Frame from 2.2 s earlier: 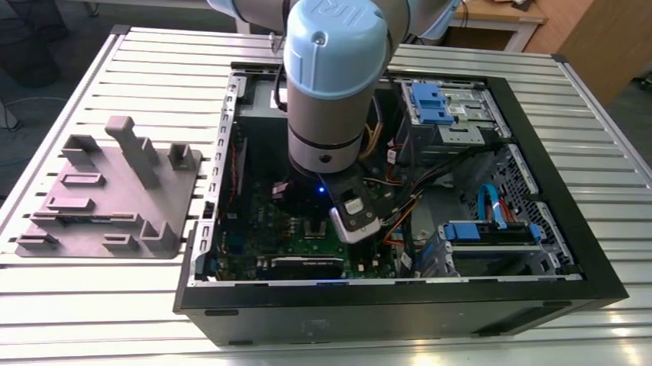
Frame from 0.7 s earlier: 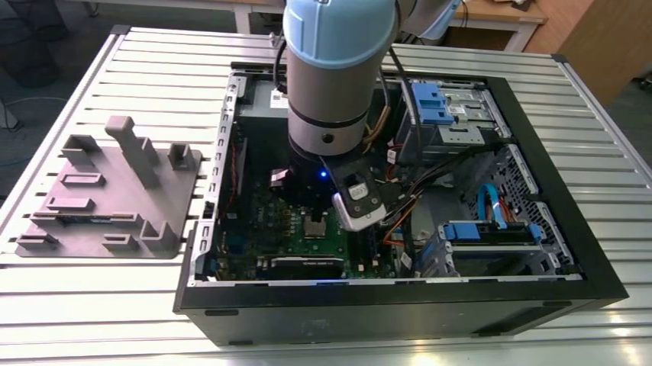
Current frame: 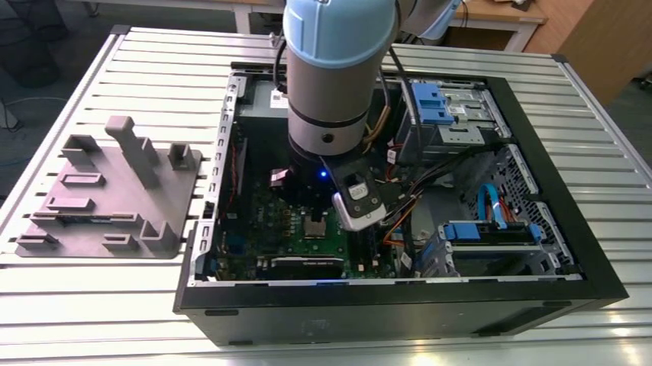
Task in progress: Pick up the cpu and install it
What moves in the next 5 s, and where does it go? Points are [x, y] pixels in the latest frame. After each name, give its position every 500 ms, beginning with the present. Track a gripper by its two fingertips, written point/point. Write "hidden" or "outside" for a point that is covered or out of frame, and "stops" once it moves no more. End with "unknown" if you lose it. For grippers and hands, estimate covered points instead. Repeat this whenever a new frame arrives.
gripper: [322, 225]/[321, 225] [322, 225]/[321, 225] [322, 223]/[322, 223] [323, 222]/[323, 222] [328, 221]/[328, 221] [333, 220]/[332, 220] [333, 219]/[333, 219] [333, 218]/[333, 218] stops

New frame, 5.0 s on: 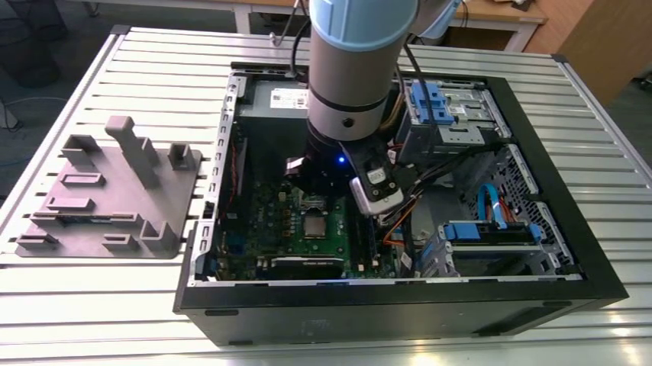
gripper: [335, 214]/[334, 214] [343, 213]/[343, 213] [344, 212]/[344, 212] [344, 211]/[343, 211] [344, 207]/[343, 207] stops

